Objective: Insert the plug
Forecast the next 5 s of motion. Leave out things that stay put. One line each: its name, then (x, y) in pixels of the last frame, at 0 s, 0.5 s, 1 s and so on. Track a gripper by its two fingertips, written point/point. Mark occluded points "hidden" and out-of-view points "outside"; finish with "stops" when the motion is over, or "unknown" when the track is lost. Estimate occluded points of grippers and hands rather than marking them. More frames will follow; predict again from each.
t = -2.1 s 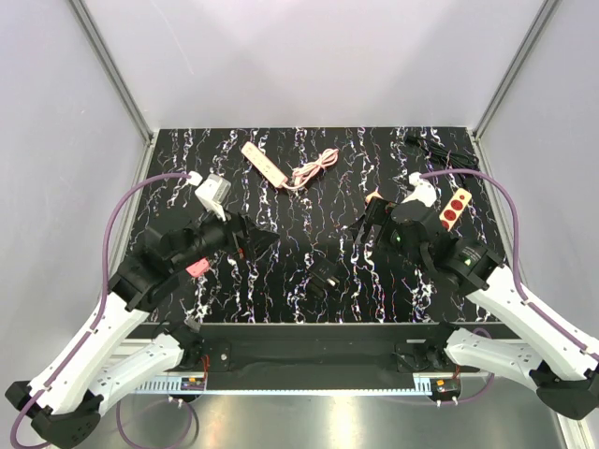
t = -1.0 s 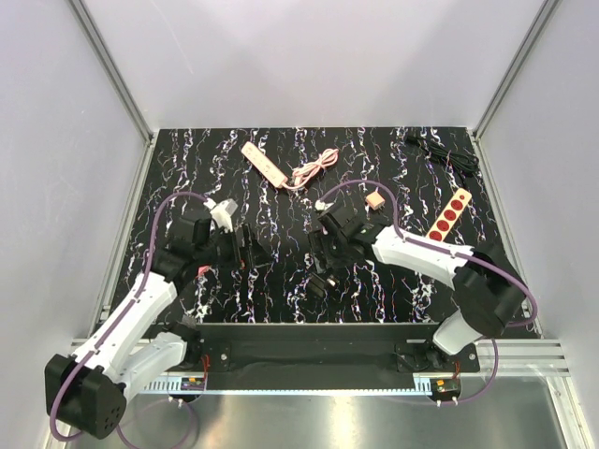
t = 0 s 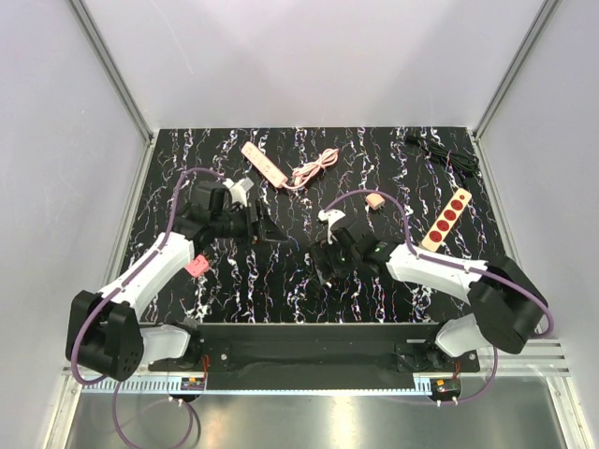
black cube plug adapter: (324, 278) (324, 276) (317, 266) (315, 263) (313, 263) (303, 259) (273, 208) (253, 166) (238, 164) (234, 174) (225, 181)
pink power strip with cord: (264, 165) (264, 165) (264, 165) (264, 165) (264, 165) (264, 165) (264, 165) (264, 165) (263, 164) (262, 169) (270, 193)
robot's left gripper: (270, 244)/(286, 238) (265, 243)/(280, 235) (281, 260)/(296, 257) (301, 266)/(315, 263) (310, 271)/(320, 266) (300, 263)/(311, 261) (257, 210)/(277, 213) (243, 160)/(261, 167) (229, 149)/(247, 156) (228, 163)/(245, 170) (217, 169)/(235, 178)
robot's right gripper: (314, 275)/(339, 262) (317, 280)/(331, 269) (309, 273)/(321, 256) (308, 279)/(318, 261) (309, 281)/(319, 263) (312, 270)/(334, 252) (337, 233)/(366, 234) (301, 188)/(323, 197) (292, 175)/(307, 186) (300, 182)/(300, 182) (311, 208)/(311, 208)

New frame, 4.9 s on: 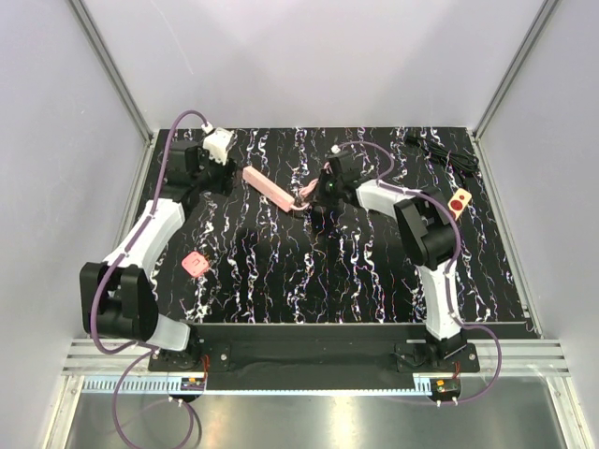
black cube plug adapter: (225, 181) (227, 184) (215, 180) (218, 169) (228, 177) (238, 185) (240, 172) (245, 174) stops
pink power strip with cord: (269, 188) (273, 207) (273, 207) (272, 207) (270, 203) (269, 200) (269, 197) stops
robot's left gripper: (218, 170)/(236, 178) (217, 174)/(235, 183) (202, 175)/(221, 180) (205, 163)/(224, 169) (222, 174)/(238, 184) (232, 179)/(245, 190) (231, 165)/(244, 174) (237, 168)/(248, 176) (239, 170)/(250, 177) (240, 171)/(250, 179) (238, 174)/(248, 182)
robot's right gripper: (309, 202)/(309, 202) (310, 227)/(322, 233) (302, 213)/(317, 213) (289, 222)/(300, 215) (292, 215)/(295, 214) (289, 211)/(292, 210) stops

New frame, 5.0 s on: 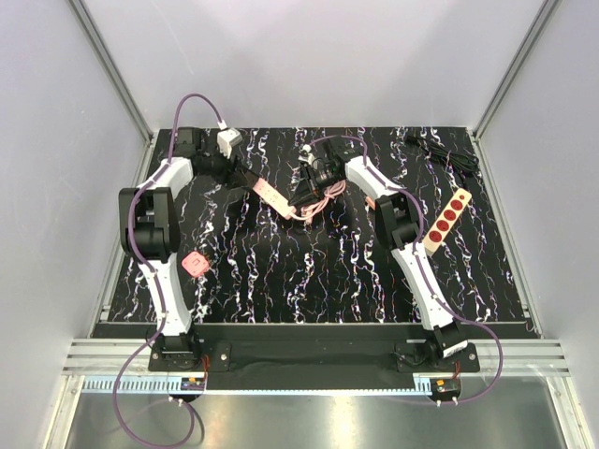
black cube plug adapter: (248, 177) (248, 177) (252, 176) (256, 175) (260, 174) (261, 174) (262, 175) (253, 180) (247, 185) stops
robot's left gripper: (238, 173)/(248, 182) (239, 172)/(249, 181) (241, 174)/(250, 183) (248, 170)/(257, 180) (252, 167)/(261, 177) (259, 164)/(266, 177) (257, 166)/(267, 183) (240, 162)/(258, 180) (235, 151)/(235, 151) (236, 165)/(236, 165) (244, 175)/(244, 175)

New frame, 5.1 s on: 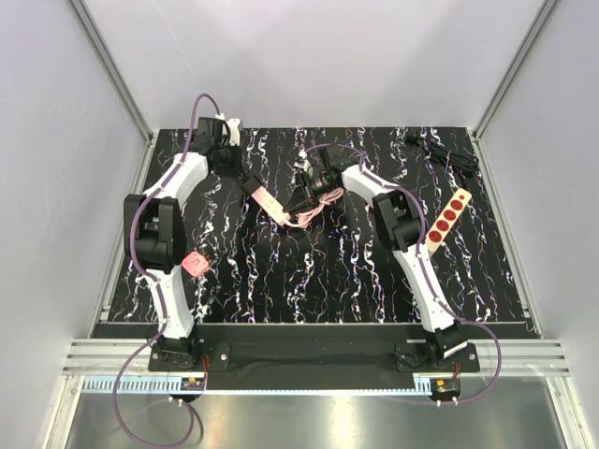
black cube plug adapter: (250, 185) (244, 182) (228, 182) (231, 185) (234, 186) hidden hidden hidden hidden hidden hidden
pink power strip with cord: (267, 202) (260, 199) (250, 190) (258, 191) stops
beige power strip with red sockets: (446, 221) (446, 221) (446, 221) (446, 221) (445, 221) (445, 221) (445, 222) (433, 224) (406, 229) (401, 231) (401, 231)
robot's left gripper: (243, 175)/(243, 175) (224, 155)/(236, 156) (201, 177)/(227, 176) (193, 192)/(222, 190) (195, 198)/(225, 189) (258, 217)/(286, 226) (241, 215)/(272, 227) (235, 215)/(267, 227) (232, 215)/(264, 226) (232, 215)/(264, 227) (240, 218)/(271, 230)
robot's right gripper: (284, 214)/(286, 216) (278, 212)/(280, 214) (263, 192)/(270, 197) (279, 178)/(291, 187) (288, 177)/(306, 182) (391, 207)/(417, 220) (424, 227)/(447, 240) (419, 237)/(432, 246) (381, 241)/(394, 254) (376, 232)/(396, 246) (368, 204)/(391, 203)

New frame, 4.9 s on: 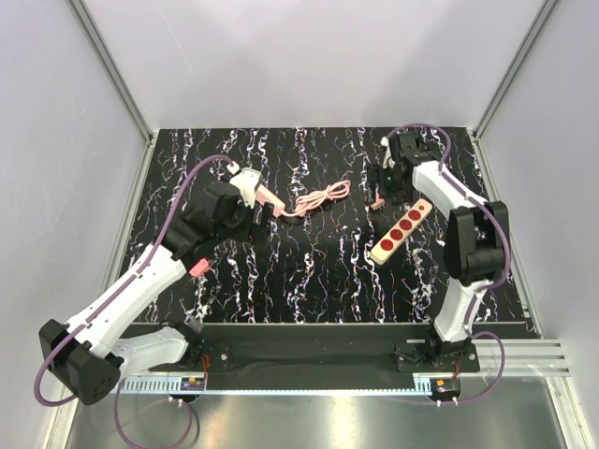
small peach cube plug: (376, 200) (376, 200) (377, 200) (373, 197) (333, 195) (320, 187) (314, 185) (312, 189) (314, 203) (321, 221) (322, 226)
robot's left gripper: (238, 218)/(269, 229) (245, 218)/(275, 230) (247, 219)/(277, 229) (252, 221)/(281, 230) (290, 205)/(313, 210) (304, 198)/(325, 202) (307, 195)/(317, 196) (308, 198)/(313, 199) (311, 214)/(314, 217) (317, 232)/(318, 235) (318, 235)/(319, 238)
robot's right gripper: (368, 204)/(391, 204) (368, 203)/(388, 197) (367, 198)/(381, 193) (367, 192)/(378, 192) (333, 183)/(342, 190) (313, 175)/(321, 183) (309, 175)/(316, 184) (308, 176)/(316, 184) (314, 192)/(324, 192) (325, 222)/(324, 215) (324, 224)/(324, 219)

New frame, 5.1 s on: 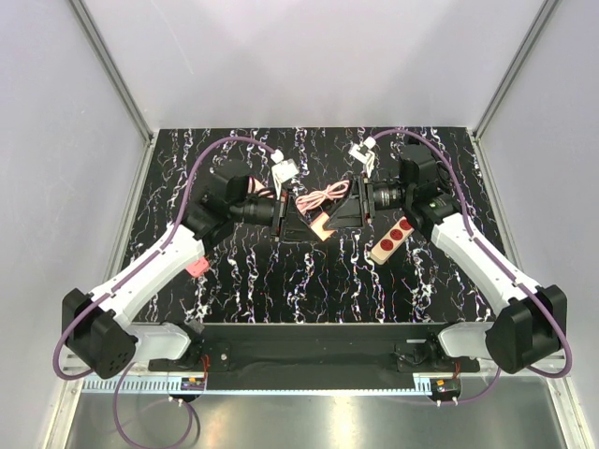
small peach cube plug: (322, 226) (324, 223) (378, 208) (416, 212) (416, 208) (414, 208) (413, 209) (414, 209) (414, 209) (414, 209) (412, 213)
robot's left gripper: (318, 235)/(320, 238) (311, 226)/(320, 237) (261, 220)/(288, 230) (248, 223)/(277, 233) stops
robot's right gripper: (324, 226)/(324, 221) (325, 222)/(325, 220) (377, 204)/(383, 208) (419, 209)/(424, 213) (420, 203)/(425, 207) (417, 204)/(423, 208) (416, 205)/(422, 209) (417, 205)/(422, 209) (416, 207)/(422, 211) (415, 208)/(421, 212) (412, 211)/(418, 214)

